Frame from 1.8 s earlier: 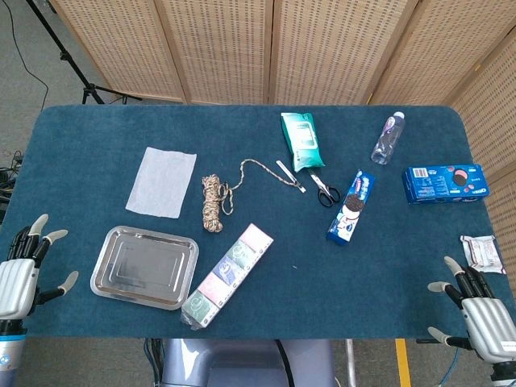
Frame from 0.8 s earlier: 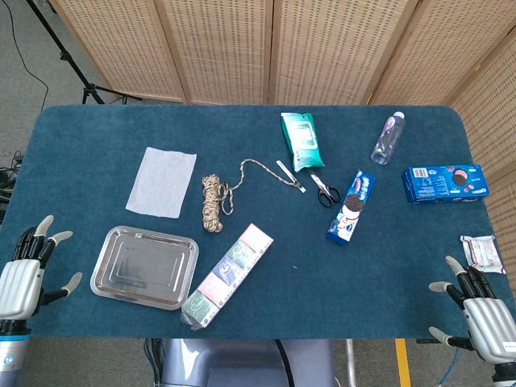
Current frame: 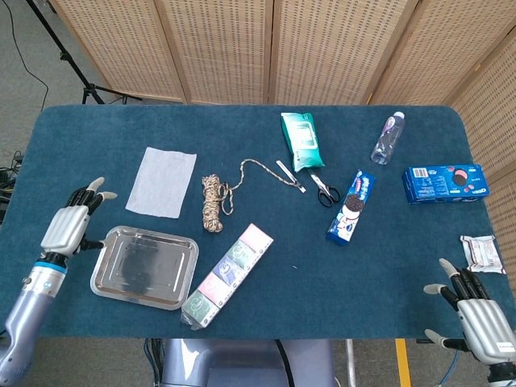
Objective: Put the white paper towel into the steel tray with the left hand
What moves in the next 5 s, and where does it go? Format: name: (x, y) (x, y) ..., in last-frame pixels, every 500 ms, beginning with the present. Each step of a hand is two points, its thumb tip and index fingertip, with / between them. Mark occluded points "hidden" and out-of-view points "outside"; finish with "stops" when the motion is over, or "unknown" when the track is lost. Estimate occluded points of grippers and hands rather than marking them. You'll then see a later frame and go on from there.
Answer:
white paper towel: (161, 183) (161, 183) (161, 183) (161, 183) (161, 183) (161, 183) (161, 183) (161, 182) (160, 180) (160, 174) (163, 167)
left robot hand: (115, 237)/(116, 195) (152, 229)/(156, 194) (169, 224)/(173, 193) (173, 224)/(178, 194) (177, 224)/(182, 195) (177, 224)/(182, 197) (175, 223)/(181, 198) (171, 220)/(177, 200) (168, 219)/(176, 202) (164, 212)/(171, 203) (163, 202)/(168, 194)

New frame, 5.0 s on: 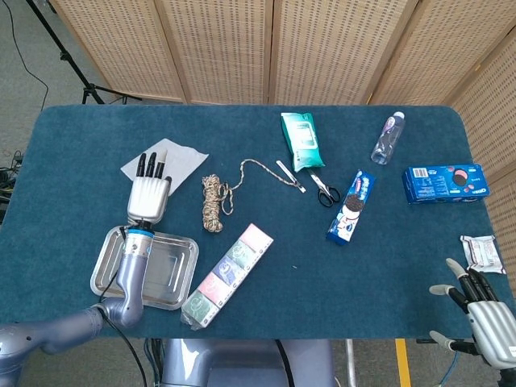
white paper towel: (163, 167) (160, 172) (159, 177) (152, 208) (159, 235) (161, 248) (148, 260) (139, 264) (133, 264) (145, 262) (148, 262)
left robot hand: (163, 202)/(168, 194) (155, 205)/(160, 199) (132, 219)/(131, 219) (125, 237)/(127, 234) (129, 256)/(133, 251) (125, 269)/(129, 264) (107, 277)/(110, 274) (95, 280)/(98, 276) (90, 280)/(92, 277) (81, 289)/(94, 273) (90, 278)/(99, 256)
right robot hand: (431, 332)/(430, 289) (432, 331)/(433, 288) (444, 326)/(447, 284) (465, 324)/(475, 281) (485, 334)/(499, 293) (493, 336)/(508, 296) (492, 336)/(508, 295) (492, 334)/(509, 294) (493, 333)/(510, 293) (494, 332)/(513, 292) (491, 332)/(508, 292)

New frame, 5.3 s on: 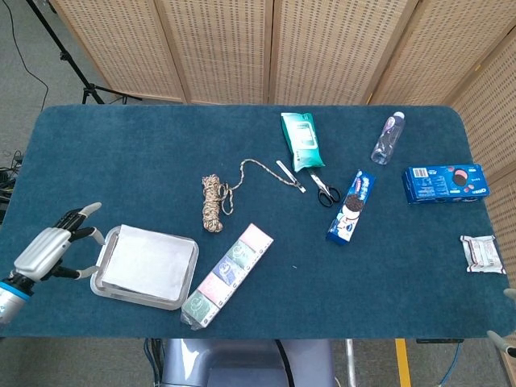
left robot hand: (98, 268)/(103, 244) (131, 286)/(142, 254) (140, 283)/(151, 251) (143, 289)/(154, 259) (135, 293)/(151, 267) (136, 298)/(149, 269) (138, 301)/(149, 271) (135, 304)/(147, 275) (133, 308)/(145, 278) (132, 309)/(144, 277) (133, 297)/(143, 261)
right robot hand: (488, 332)/(504, 292) (479, 328)/(493, 287) stops

